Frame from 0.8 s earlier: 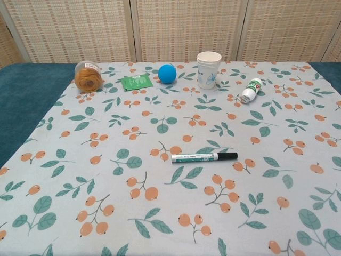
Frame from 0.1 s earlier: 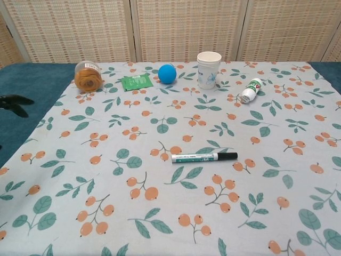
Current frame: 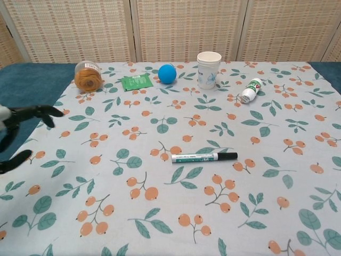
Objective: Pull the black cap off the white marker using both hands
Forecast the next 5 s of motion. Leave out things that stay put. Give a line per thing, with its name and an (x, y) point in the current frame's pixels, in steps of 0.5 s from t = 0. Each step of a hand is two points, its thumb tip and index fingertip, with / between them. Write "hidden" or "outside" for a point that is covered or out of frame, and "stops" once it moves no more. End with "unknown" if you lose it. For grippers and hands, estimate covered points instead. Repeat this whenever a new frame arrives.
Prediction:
white marker with green label: (198, 157) (198, 157) (198, 157) (198, 157) (197, 159) (193, 159) (192, 153) (197, 152) (204, 155) (207, 156) (208, 157)
black marker cap: (228, 156) (228, 156) (228, 156) (228, 156) (226, 157) (225, 159) (227, 154) (235, 151) (243, 154) (246, 155) (248, 154)
left robot hand: (31, 152)/(63, 114) (105, 160)/(131, 129) (167, 166)/(188, 141) (178, 166)/(197, 144) (181, 165)/(191, 155) (180, 163)/(188, 154) (181, 159)/(187, 149) (186, 158)/(192, 147) (192, 161)/(198, 150) (195, 162)/(201, 152) (196, 164)/(203, 153)
right robot hand: outside outside outside outside outside outside (329, 163)/(307, 115) (290, 160)/(274, 127) (257, 159)/(249, 143) (249, 160)/(245, 149) (248, 159)/(244, 149)

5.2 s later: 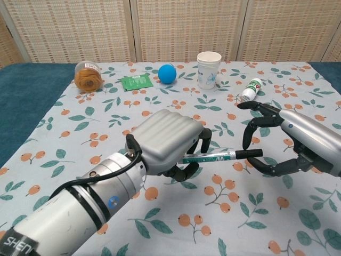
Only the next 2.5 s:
white marker with green label: (209, 157) (199, 151) (179, 151) (168, 158) (170, 159) (170, 159)
black marker cap: (249, 154) (265, 145) (287, 149) (286, 167) (283, 169) (283, 169)
left robot hand: (197, 164)/(203, 153) (188, 157)/(194, 147) (166, 156)/(173, 147) (155, 158)/(168, 135) (156, 153)/(180, 110) outside
right robot hand: (248, 158)/(245, 149) (265, 150)/(262, 140) (287, 153)/(283, 145) (299, 160)/(289, 135) (315, 143)/(297, 95) outside

